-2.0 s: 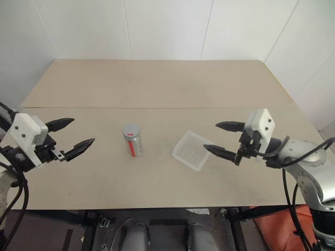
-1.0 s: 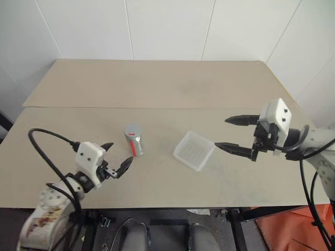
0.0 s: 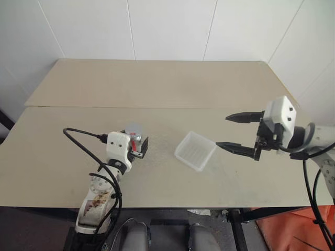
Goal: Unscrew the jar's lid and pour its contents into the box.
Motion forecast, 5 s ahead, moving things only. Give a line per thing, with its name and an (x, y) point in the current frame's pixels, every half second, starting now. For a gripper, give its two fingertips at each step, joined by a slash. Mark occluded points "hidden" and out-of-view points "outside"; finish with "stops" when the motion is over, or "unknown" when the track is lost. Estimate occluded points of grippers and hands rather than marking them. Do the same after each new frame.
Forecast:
silver jar with red stripe: (134, 142) (136, 141) (130, 122) (143, 112) (150, 111) (152, 119) (155, 129) (142, 123) (146, 122) (145, 120) (143, 120)
grey lid with red mark: (132, 131) (135, 130) (128, 107) (140, 94) (148, 93) (150, 99) (154, 109) (140, 108) (143, 106) (143, 104) (140, 104)
left gripper: (128, 129)/(148, 136) (129, 130)/(146, 134) (129, 109)/(141, 116) (148, 98)/(153, 110) (156, 98)/(160, 111) (158, 105)/(161, 120) (162, 116)/(164, 131) (148, 111)/(151, 125) (152, 110)/(155, 123) (151, 108)/(154, 122) (149, 108)/(152, 121)
right gripper: (225, 119)/(216, 143) (226, 115)/(216, 140) (200, 102)/(191, 129) (153, 78)/(141, 100) (145, 84)/(134, 99) (139, 93)/(135, 110) (135, 105)/(143, 125) (160, 92)/(154, 116) (142, 91)/(130, 110) (138, 91)/(127, 111) (142, 90)/(131, 112)

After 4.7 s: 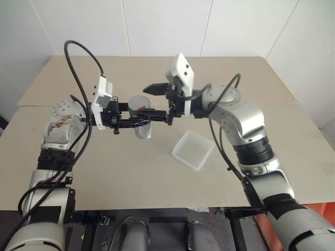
right gripper: (142, 91)/(132, 112) (141, 90)/(130, 111) (140, 88)/(128, 109) (142, 88)/(131, 109) (156, 83)/(144, 104) (144, 83)/(134, 105) (140, 87)/(130, 109) (158, 86)/(146, 107) (165, 85)/(153, 105) (151, 88)/(139, 110) (137, 92)/(125, 115)

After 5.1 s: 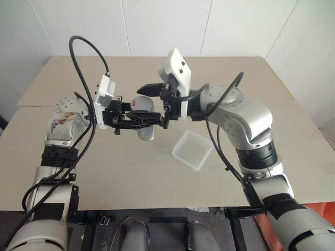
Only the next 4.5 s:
silver jar with red stripe: (144, 122) (145, 123) (145, 125) (155, 120) (168, 111) (183, 112) (197, 113) (159, 113) (148, 120) (147, 122)
grey lid with red mark: (142, 105) (176, 105) (210, 106) (230, 137) (231, 144) stops
left gripper: (150, 110)/(154, 123) (151, 112)/(155, 126) (152, 114)/(155, 128) (159, 110)/(164, 124) (173, 104)/(176, 117) (191, 110)/(191, 118) (209, 116)/(205, 119) (158, 105)/(167, 113) (144, 110)/(158, 117) (136, 120)/(151, 131)
right gripper: (137, 92)/(125, 115) (172, 94)/(161, 111) (208, 97)/(196, 108) (234, 126)/(219, 134) (236, 122)/(220, 130) (232, 121)/(218, 130) (228, 119)/(215, 130) (221, 116)/(210, 130) (225, 122)/(215, 137) (228, 123)/(218, 139)

